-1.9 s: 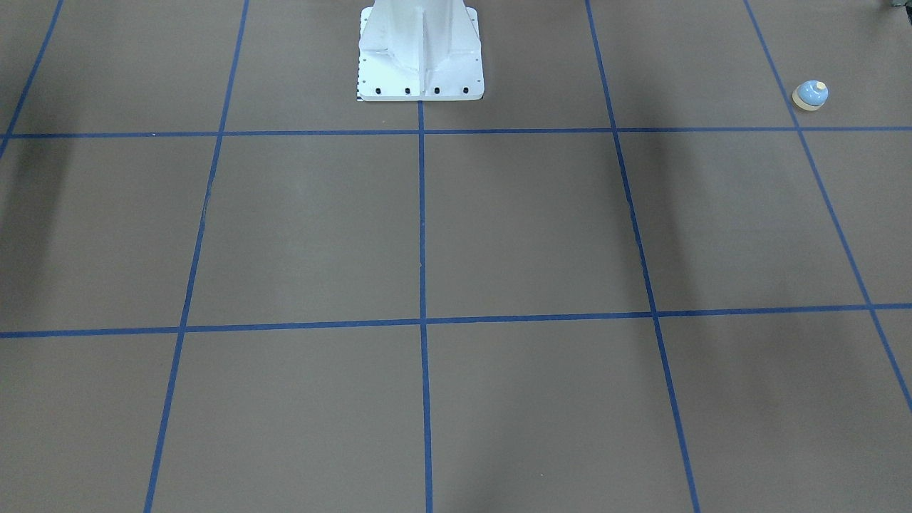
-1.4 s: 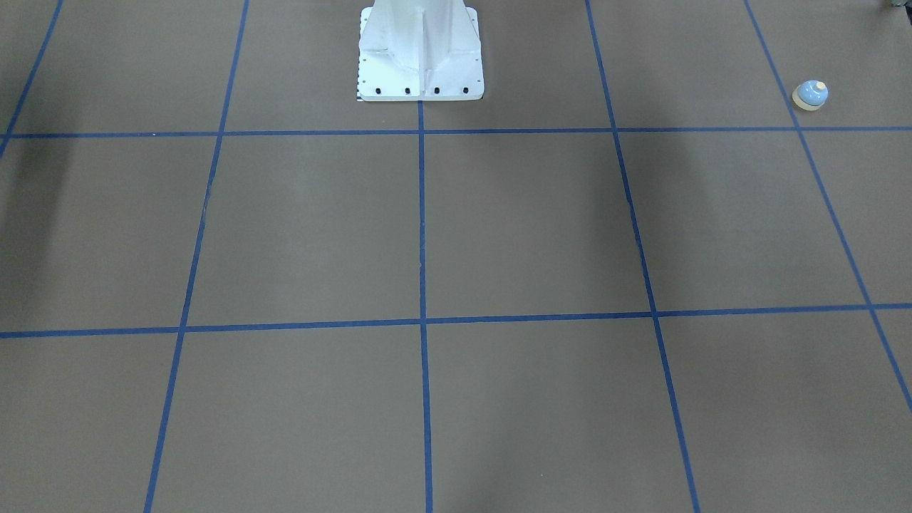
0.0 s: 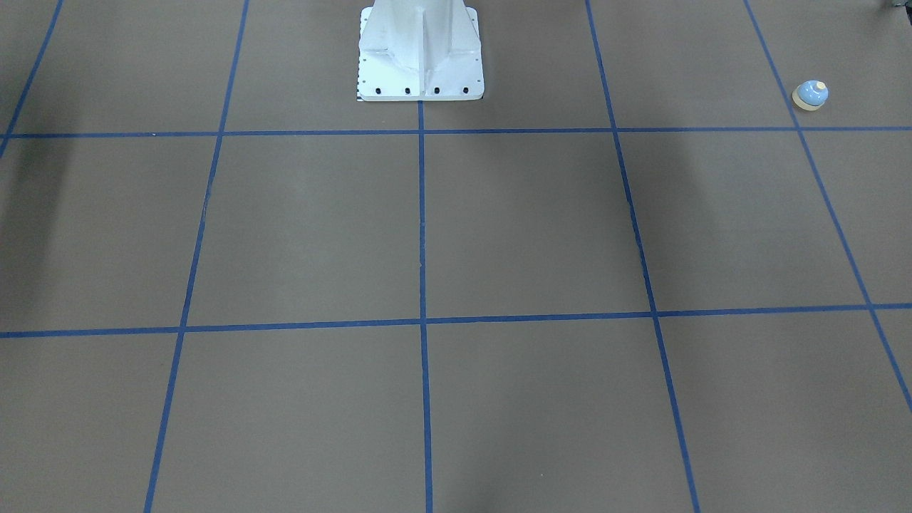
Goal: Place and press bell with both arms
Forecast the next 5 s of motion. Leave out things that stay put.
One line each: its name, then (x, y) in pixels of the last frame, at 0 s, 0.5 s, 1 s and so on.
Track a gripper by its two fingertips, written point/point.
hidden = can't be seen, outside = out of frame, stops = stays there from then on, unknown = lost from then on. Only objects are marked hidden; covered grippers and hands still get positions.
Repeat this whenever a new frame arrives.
robot's left gripper: outside outside/(897, 107) outside/(854, 120) (876, 70)/(836, 119) (836, 58)/(815, 107) (805, 45)/(800, 91) (793, 41)/(799, 80) (788, 57)/(795, 93) (788, 64)/(794, 99) (803, 64)/(810, 99) (808, 70)/(815, 103)

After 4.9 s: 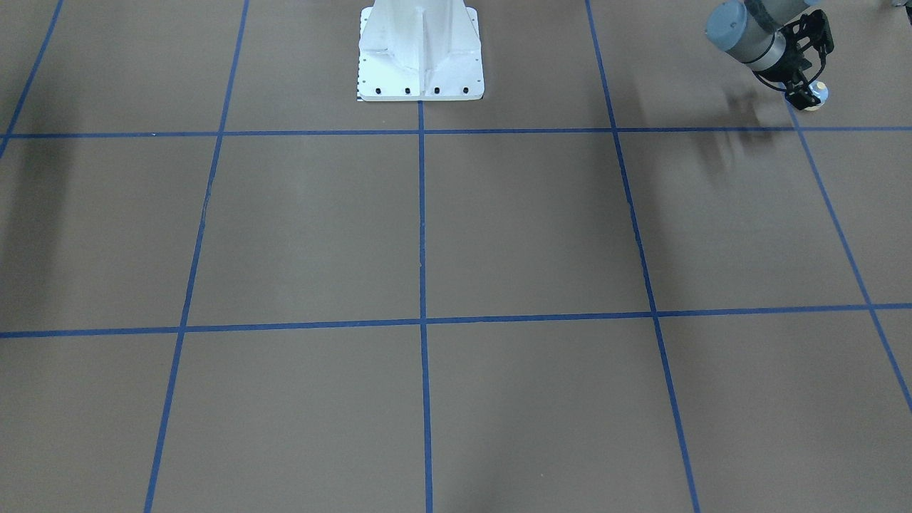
light blue bell: (809, 95) (809, 95) (809, 95) (809, 95) (809, 92) (811, 88) (822, 73) (821, 63) (815, 54) (768, 109) (715, 174)
robot's left gripper: (807, 70)/(814, 103) (805, 70)/(813, 103) (802, 70)/(809, 103) (807, 75)/(814, 107) (811, 74)/(818, 106) (809, 78)/(814, 101) (820, 69)/(825, 91) (834, 42)/(836, 68) (820, 39)/(816, 69) (794, 107)/(779, 135) (732, 173)/(699, 192)

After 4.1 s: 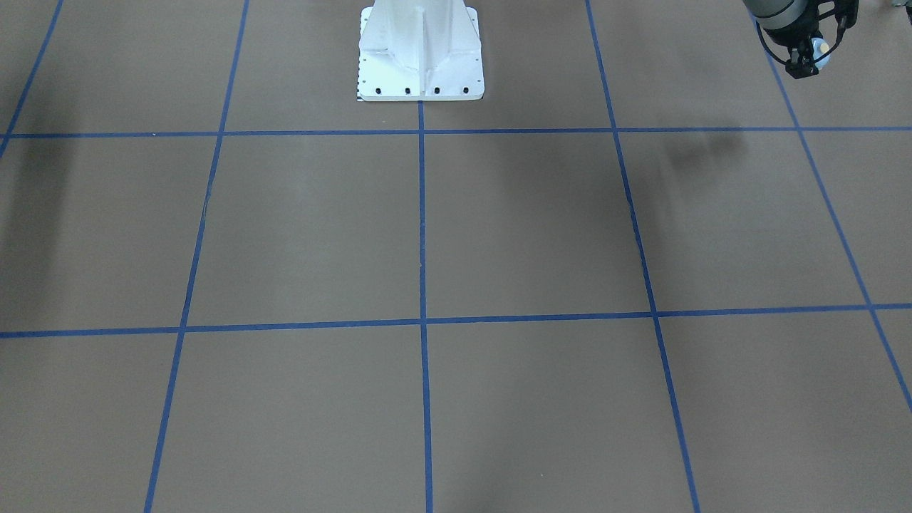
light blue bell: (814, 53) (760, 118) (703, 182) (610, 232) (544, 262) (488, 284) (433, 306) (431, 304) (428, 302) (425, 300) (420, 297)
robot's left gripper: (815, 46)/(811, 76) (791, 117)/(773, 144) (719, 179)/(684, 196) (628, 237)/(586, 240) (557, 294)/(515, 285) (484, 326)/(446, 315) (451, 318)/(414, 307) (448, 314)/(413, 304) (447, 313)/(412, 303) (440, 311)/(406, 301) (439, 307)/(396, 294)

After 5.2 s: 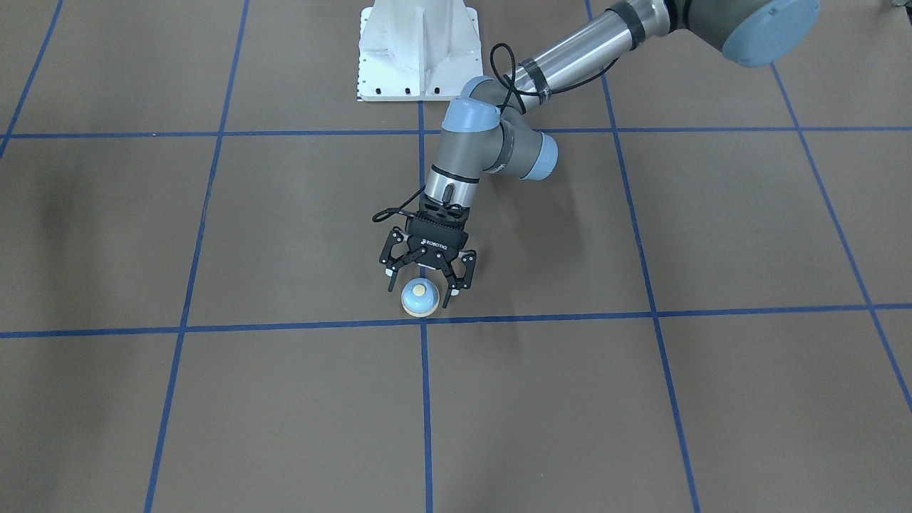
robot's left gripper: (440, 307)/(392, 292) (461, 335)/(408, 318) (547, 377)/(489, 364) (691, 367)/(634, 353) (782, 323)/(722, 309) (825, 277)/(763, 264) (857, 243)/(793, 231) (860, 237)/(796, 225) (861, 237)/(796, 225) (860, 236)/(796, 225) (866, 223)/(802, 212)
robot's right gripper: outside (59, 250)/outside (207, 255)/(143, 257) (332, 270)/(294, 269) (393, 285)/(393, 285) (418, 290)/(418, 290) (421, 295)/(421, 295) (420, 294)/(420, 294) (419, 294)/(419, 294) (423, 294)/(423, 294) (415, 271)/(413, 271)

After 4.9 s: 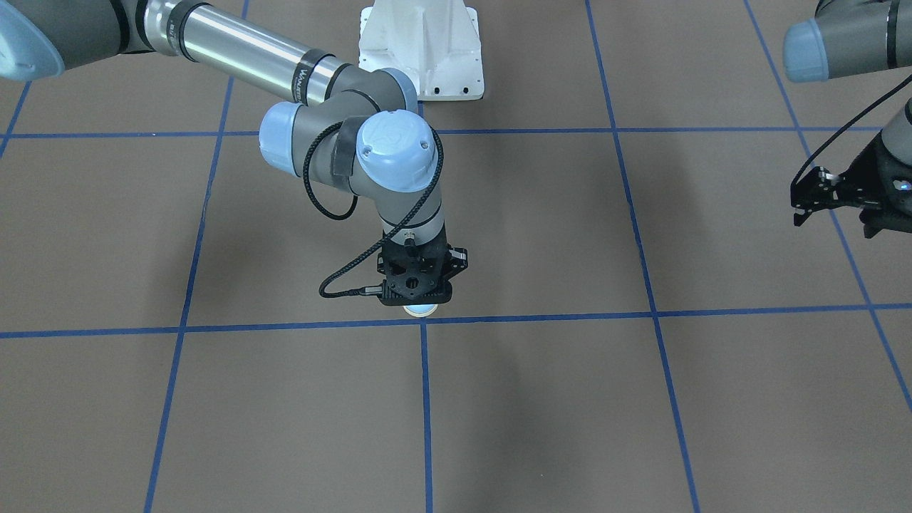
robot's left gripper: (863, 229)/(799, 218) outside/(846, 191) outside outside outside outside outside stops
robot's right gripper: (424, 280)/(424, 280) (343, 256)/(297, 260) (169, 252)/(103, 264) outside outside outside outside outside outside stops

